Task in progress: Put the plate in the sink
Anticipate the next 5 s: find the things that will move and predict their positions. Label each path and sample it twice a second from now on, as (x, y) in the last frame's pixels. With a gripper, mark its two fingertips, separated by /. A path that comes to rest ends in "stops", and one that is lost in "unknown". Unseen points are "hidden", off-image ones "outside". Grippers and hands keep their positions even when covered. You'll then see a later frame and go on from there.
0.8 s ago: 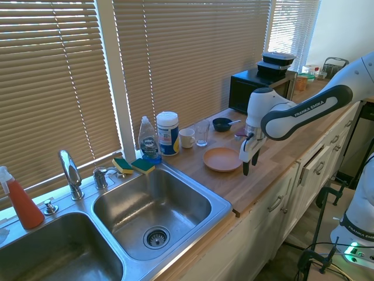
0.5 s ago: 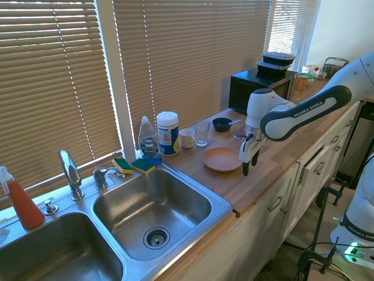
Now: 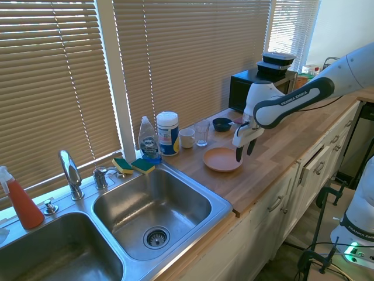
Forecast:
orange plate: (223, 159) (223, 159) (223, 159) (223, 159) (221, 161) (220, 162) (220, 162) (214, 162) (200, 162) (179, 187) (160, 215)
gripper: (248, 157)/(238, 163) (244, 148)/(234, 152) (238, 152)/(229, 154) (235, 155)/(227, 156) (233, 156)/(226, 157) (231, 157)/(228, 158) (230, 158)/(230, 159) (230, 153)/(230, 153) (215, 150)/(215, 150) (191, 170)/(191, 170) (170, 197)/(170, 197)

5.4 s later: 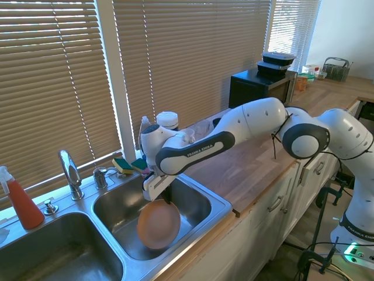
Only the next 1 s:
orange plate: (158, 224) (162, 228) (165, 231)
gripper: (169, 205)/(169, 205) (168, 200)/(165, 204) (165, 191)/(158, 199)

